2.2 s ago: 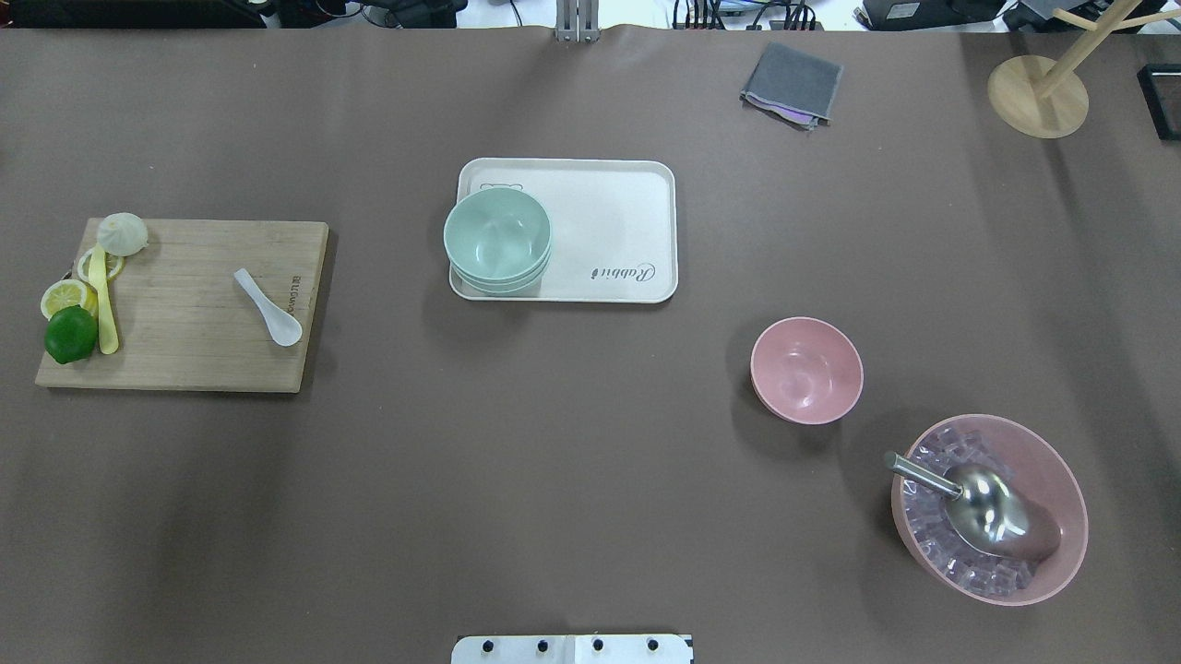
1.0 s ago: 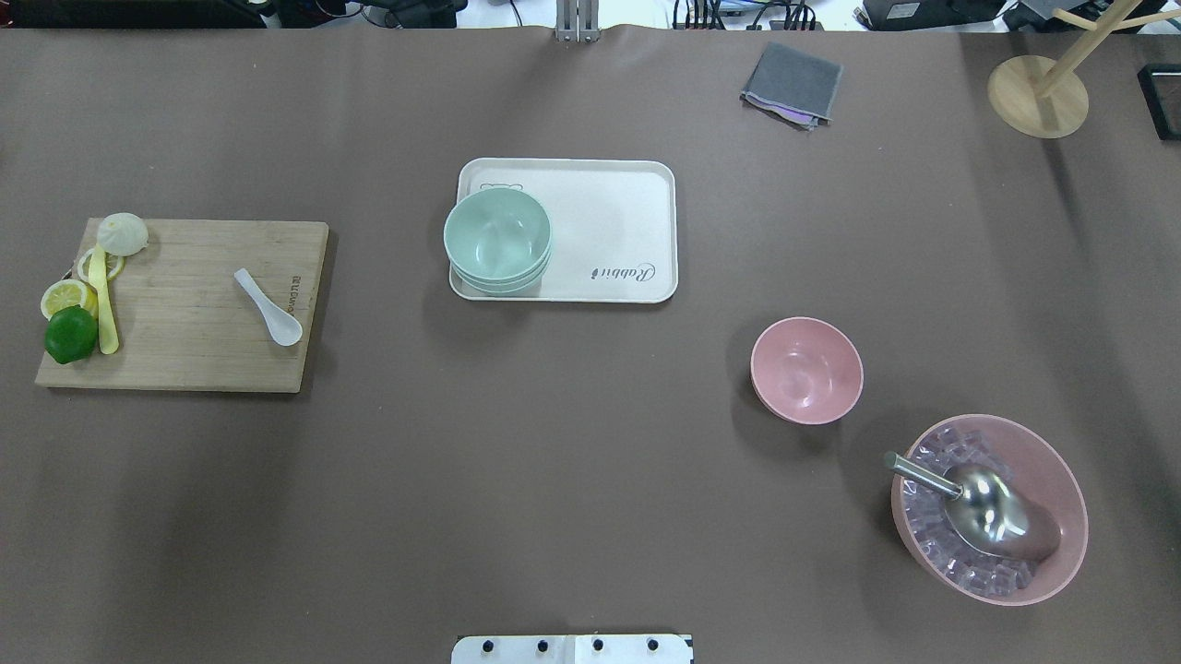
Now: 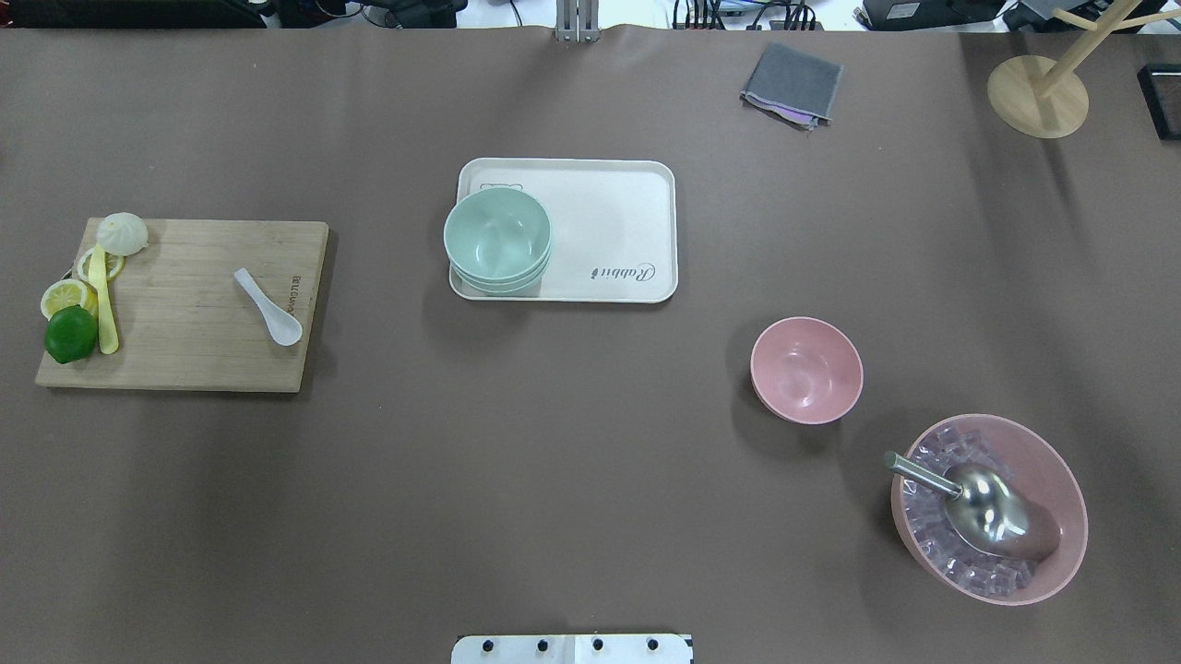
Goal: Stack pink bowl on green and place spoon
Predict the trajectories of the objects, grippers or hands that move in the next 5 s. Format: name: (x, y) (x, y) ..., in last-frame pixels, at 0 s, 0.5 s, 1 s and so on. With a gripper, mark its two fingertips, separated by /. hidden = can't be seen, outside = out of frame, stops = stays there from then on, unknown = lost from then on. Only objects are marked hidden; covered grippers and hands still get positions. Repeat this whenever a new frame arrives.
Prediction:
small pink bowl: (806, 371) (806, 371) (806, 371) (806, 371) (806, 370) (799, 358) (783, 318) (705, 238) (593, 194) (493, 194) (488, 213)
robot's right gripper: outside (1123, 223)/outside (888, 288)/(946, 263) (824, 333)/(881, 306) (823, 355)/(865, 334) (838, 347)/(840, 346) (835, 301)/(838, 300) (770, 228)/(773, 228) (628, 189)/(632, 190) (546, 206)/(549, 207) (543, 220)/(547, 220)

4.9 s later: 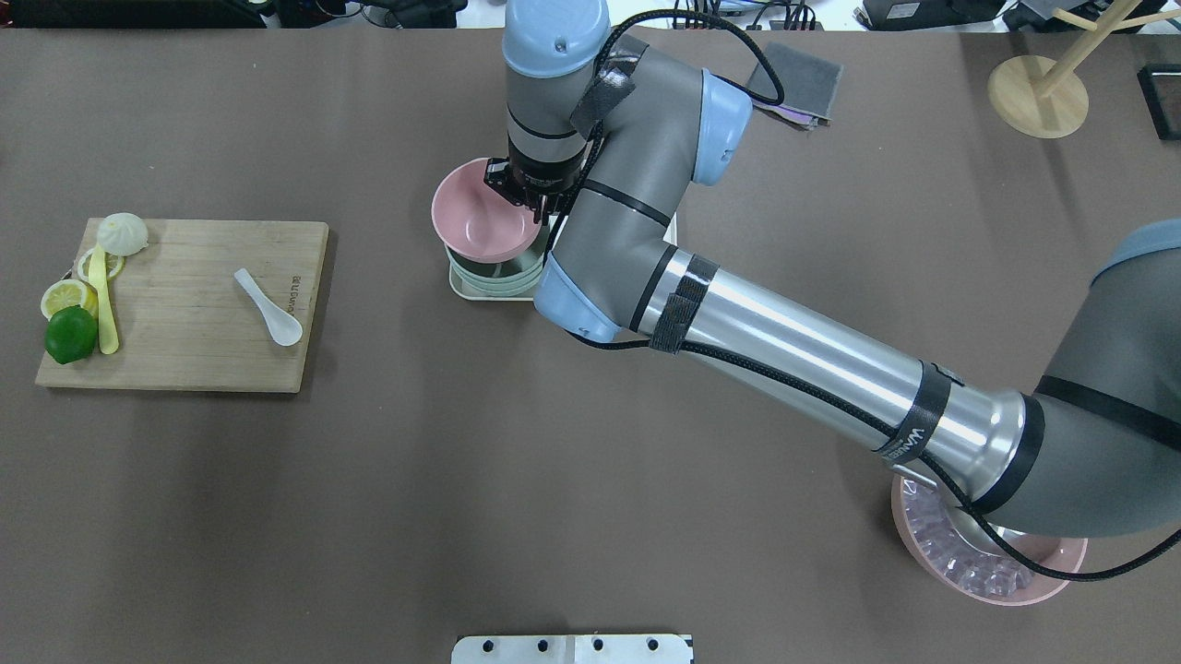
robot's left gripper: outside outside outside outside outside outside/(39, 206) (118, 255)/(185, 233) (211, 287)/(273, 264) (244, 302)/(283, 288) (249, 307)/(282, 295) (262, 302)/(273, 299)
robot's right gripper: (542, 218)/(545, 218) (543, 229)/(546, 229) (542, 233)/(545, 234) (534, 229)/(556, 231) (574, 180)/(642, 187) (753, 131)/(821, 128) (915, 85)/(987, 78) (1084, 116)/(1164, 101) (1114, 128)/outside stops

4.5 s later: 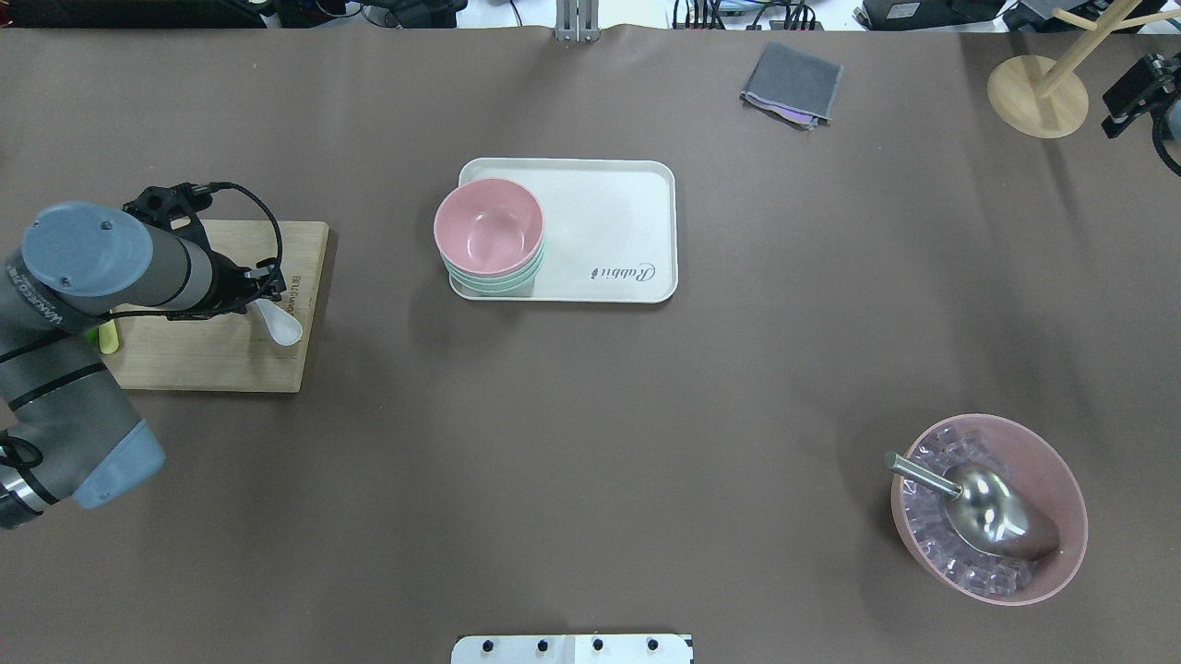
white ceramic spoon: (271, 310) (278, 308) (287, 304) (357, 260) (427, 215) (468, 203) (480, 219) (488, 229) (485, 224) stops
robot's left gripper: (249, 307)/(282, 295) (262, 302)/(273, 299) (281, 285)/(292, 281) (350, 224)/(362, 220) (423, 180)/(435, 176) (457, 190)/(469, 185) (471, 206)/(483, 202) (476, 213)/(491, 208) (465, 217)/(504, 203) (402, 213)/(474, 201) (234, 179)/(315, 191)
robot's right gripper: (1119, 129)/outside (1120, 132)/outside (1132, 152)/outside (1169, 198)/outside outside outside outside outside outside outside outside

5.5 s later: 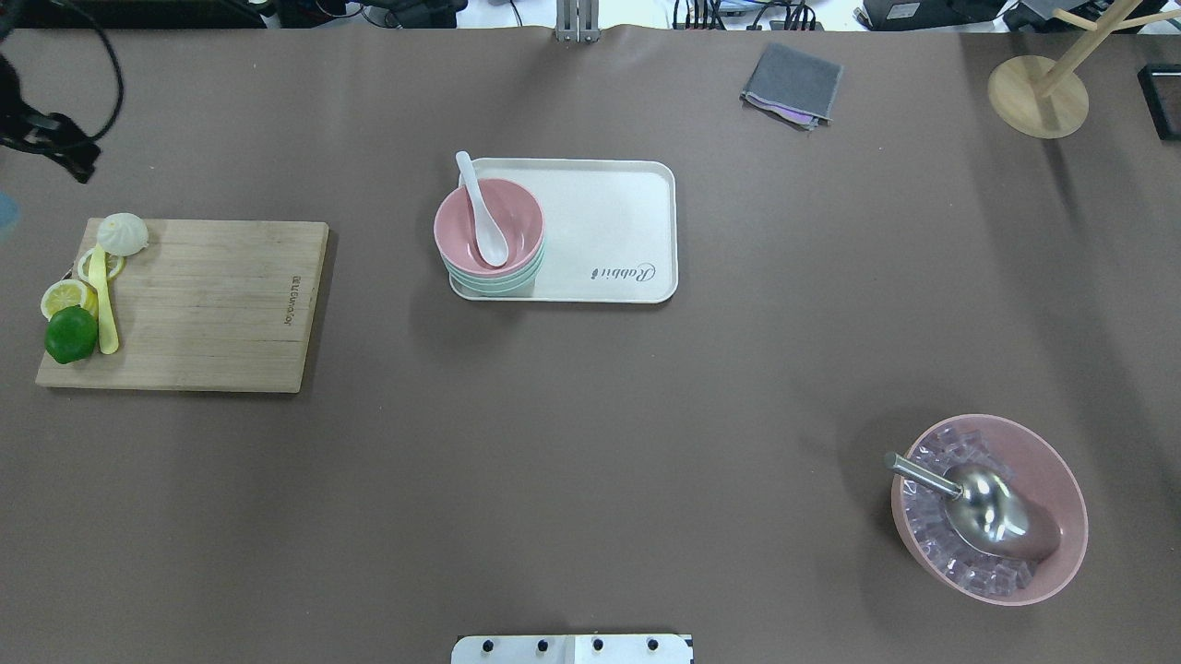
robot's left gripper: (4, 147)/(86, 178) outside outside outside outside outside outside outside stops

